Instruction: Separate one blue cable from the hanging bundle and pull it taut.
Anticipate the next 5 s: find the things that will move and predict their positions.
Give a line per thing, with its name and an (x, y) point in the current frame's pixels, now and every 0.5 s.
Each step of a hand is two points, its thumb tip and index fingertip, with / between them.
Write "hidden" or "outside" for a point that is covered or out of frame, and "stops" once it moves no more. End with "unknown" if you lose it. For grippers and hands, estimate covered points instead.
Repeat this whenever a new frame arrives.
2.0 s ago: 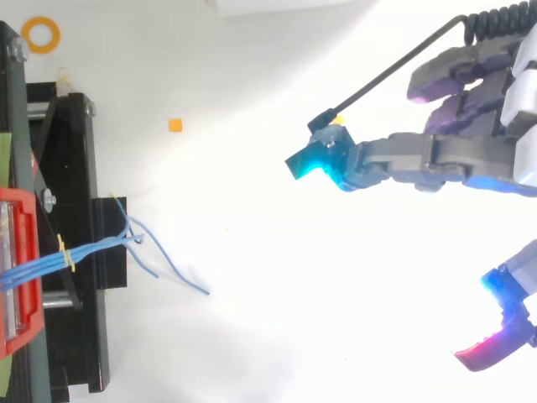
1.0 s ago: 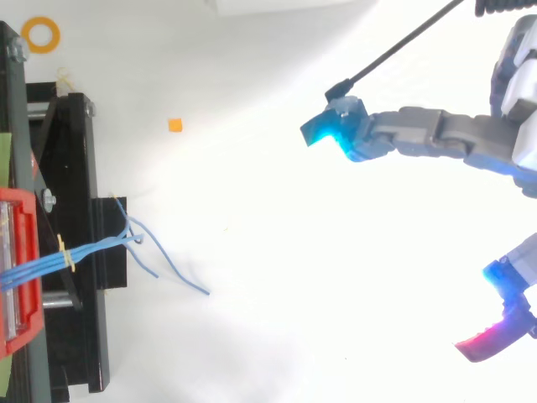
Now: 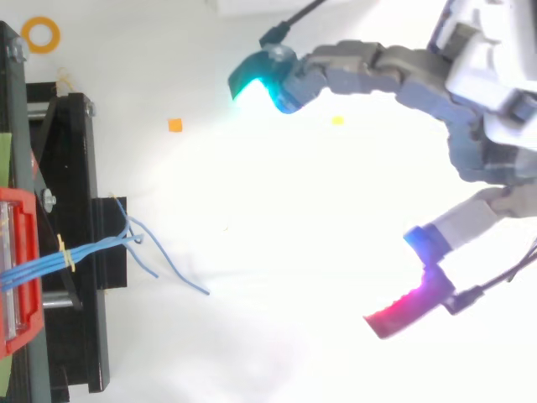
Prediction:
blue cable bundle: (87, 249) (87, 249) (87, 249) (87, 249) (88, 251) (90, 256) (94, 263) (98, 262) (96, 250) (93, 246) (90, 254)
robot hand: (354, 304)/(246, 127) (255, 241)/(193, 106) (167, 279)/(120, 164) (114, 351)/(71, 235) (120, 394)/(83, 278) (133, 401)/(99, 294) (147, 401)/(112, 311) (158, 398)/(121, 312) (154, 375)/(119, 284) (146, 343)/(111, 256) (124, 356)/(91, 260)

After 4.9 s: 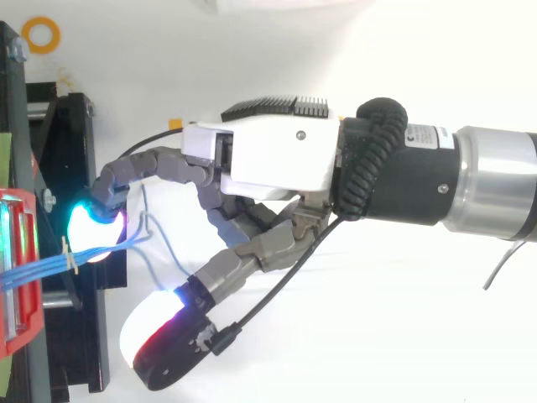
blue cable bundle: (91, 254) (89, 256) (92, 261) (96, 268) (107, 280) (107, 301) (107, 314) stops
yellow tie: (70, 258) (70, 259) (71, 264) (73, 271) (76, 281) (75, 293) (71, 302) stops
robot hand: (124, 356)/(91, 260) (124, 358)/(92, 260) (120, 368)/(88, 271) (118, 380)/(86, 281) (125, 396)/(93, 295) (126, 401)/(114, 323) (101, 369)/(122, 338) (114, 372)/(125, 340) (126, 375)/(128, 341) (137, 378)/(130, 342) (137, 378)/(130, 342)

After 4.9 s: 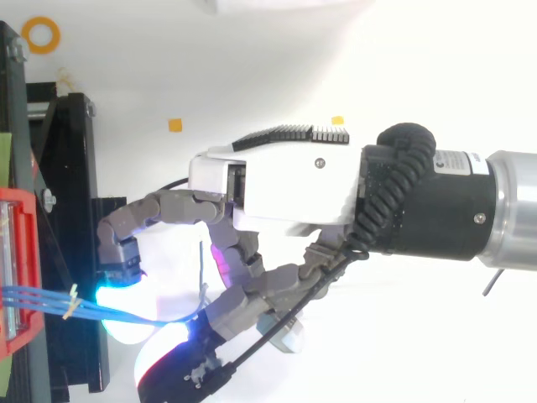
blue cable bundle: (107, 314) (107, 314) (107, 315) (107, 316) (105, 317) (102, 317) (107, 325) (133, 332) (135, 336) stops
yellow tie: (72, 304) (72, 304) (72, 304) (72, 306) (73, 306) (75, 306) (82, 316) (106, 330) (107, 335) stops
robot hand: (137, 378)/(130, 342) (136, 378)/(129, 343) (121, 370)/(130, 343) (115, 366)/(131, 345) (117, 363)/(132, 347) (117, 356)/(132, 348) (125, 364)/(138, 354) (159, 369)/(169, 358) (167, 379)/(172, 362) (172, 387)/(175, 365) (166, 390)/(176, 366)

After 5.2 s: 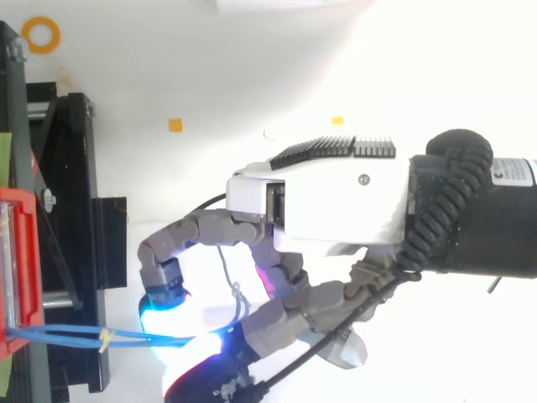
robot hand: (164, 391)/(176, 366) (159, 384)/(177, 366) (155, 377)/(177, 366) (154, 378)/(178, 366) (161, 390)/(179, 367) (167, 401)/(180, 367) (163, 379)/(180, 366) (171, 387)/(180, 366) (145, 383)/(181, 366) (165, 393)/(183, 365) (185, 401)/(185, 364)

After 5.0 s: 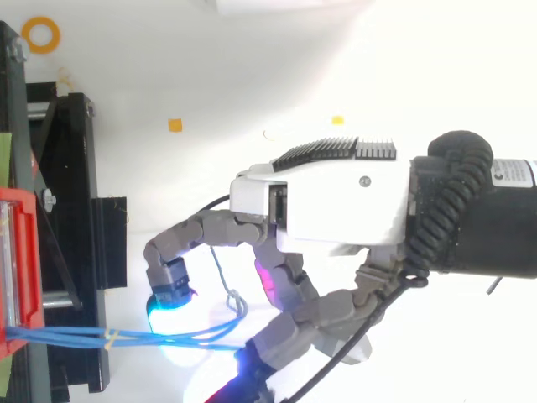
robot hand: (185, 401)/(185, 364) (154, 366)/(185, 364) (161, 372)/(185, 364) (157, 395)/(180, 368) (163, 387)/(183, 365) (167, 385)/(184, 364) (156, 389)/(180, 368) (151, 363)/(181, 367) (163, 385)/(181, 367) (165, 389)/(182, 367) (164, 378)/(182, 367)

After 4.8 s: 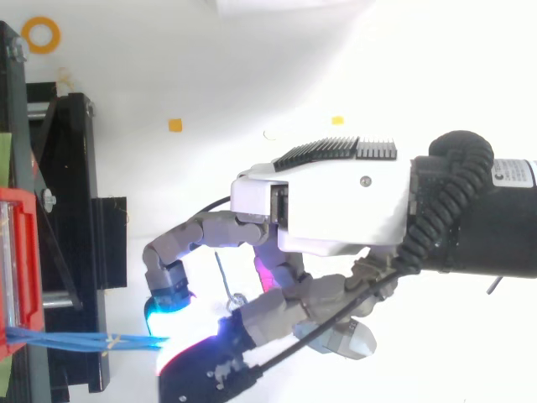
blue cable bundle: (138, 343) (140, 343) (141, 341) (142, 340) (143, 341) (143, 342) (138, 338) (136, 336) (132, 333) (127, 332) (122, 334)
yellow tie: (112, 343) (112, 343) (114, 340) (116, 338) (117, 338) (115, 337) (81, 317) (88, 319) (84, 317) (78, 316) (73, 316)
robot hand: (156, 370)/(182, 367) (175, 390)/(182, 366) (160, 366)/(186, 364) (152, 354)/(190, 363) (155, 359)/(191, 363) (170, 380)/(192, 363) (190, 401)/(190, 364) (165, 381)/(190, 364) (161, 373)/(190, 363) (164, 378)/(190, 362) (170, 396)/(190, 364)

